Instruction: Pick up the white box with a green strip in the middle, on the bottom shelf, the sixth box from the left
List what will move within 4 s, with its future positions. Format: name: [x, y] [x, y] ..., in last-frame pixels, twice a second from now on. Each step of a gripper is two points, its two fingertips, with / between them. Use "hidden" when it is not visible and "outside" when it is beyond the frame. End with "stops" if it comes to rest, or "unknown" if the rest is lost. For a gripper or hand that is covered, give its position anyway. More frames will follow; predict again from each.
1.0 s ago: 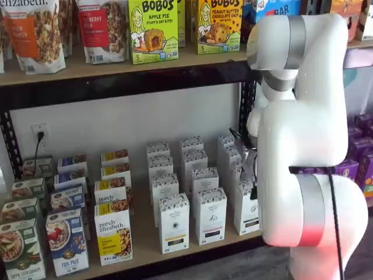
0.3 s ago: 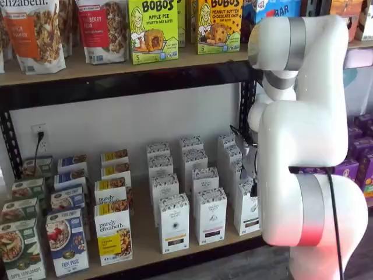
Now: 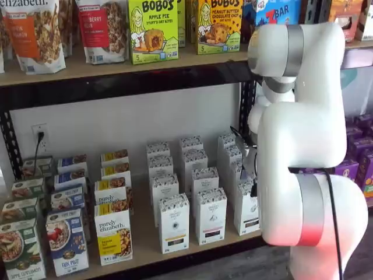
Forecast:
white box with green strip: [249, 208] [249, 208] [249, 208] [249, 208] [249, 208] [249, 208] [249, 210] [248, 215] [248, 222]
robot gripper: [254, 197]/[248, 182] [253, 198]/[247, 184] [252, 201]/[247, 187] [252, 205]/[247, 191] [251, 205]/[247, 193] [251, 204]/[247, 194] [251, 204]/[247, 195] [251, 208]/[247, 199] [250, 216]/[245, 206]

